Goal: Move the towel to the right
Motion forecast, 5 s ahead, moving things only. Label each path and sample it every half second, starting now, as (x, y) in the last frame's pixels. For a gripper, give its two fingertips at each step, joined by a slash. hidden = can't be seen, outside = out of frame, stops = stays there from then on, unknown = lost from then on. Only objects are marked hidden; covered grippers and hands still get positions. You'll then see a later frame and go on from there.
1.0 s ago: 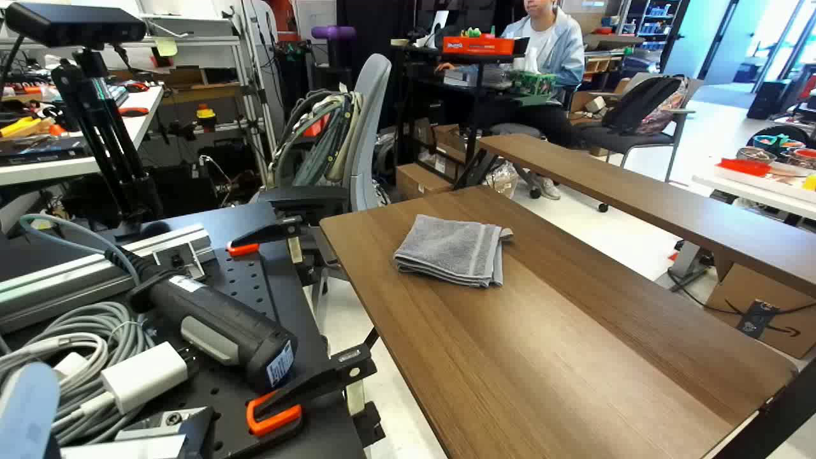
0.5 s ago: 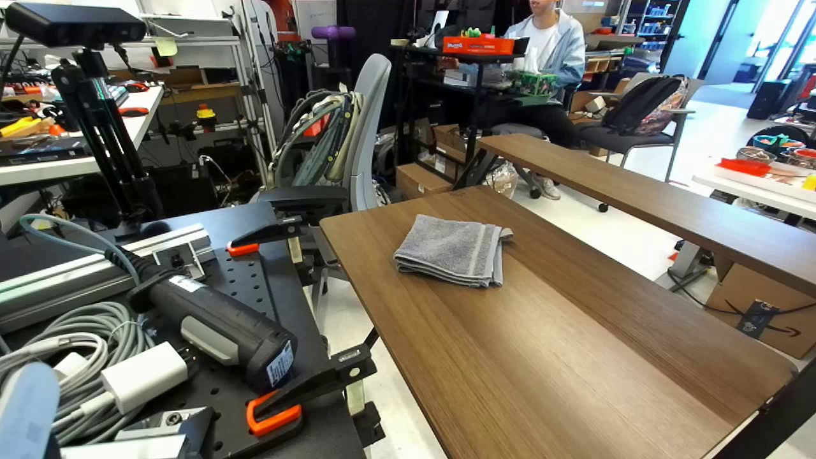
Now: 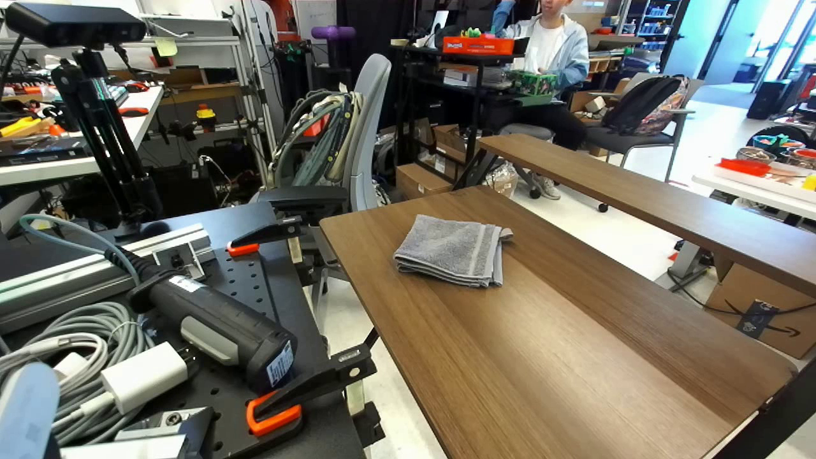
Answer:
folded gray towel: (453, 250) (453, 250) (453, 250) (453, 250) (453, 250) (453, 250) (455, 252) (478, 267) (513, 297) (557, 331) (567, 338)
gripper: outside outside/(395, 8) (413, 105)/(394, 98) (419, 165)/(401, 147) (437, 214)/(421, 192) (451, 239)/(434, 216) (463, 259)/(445, 236) (485, 272)/(467, 247) (521, 305)/(501, 275) (561, 346)/(541, 306) (587, 327)/(563, 285)

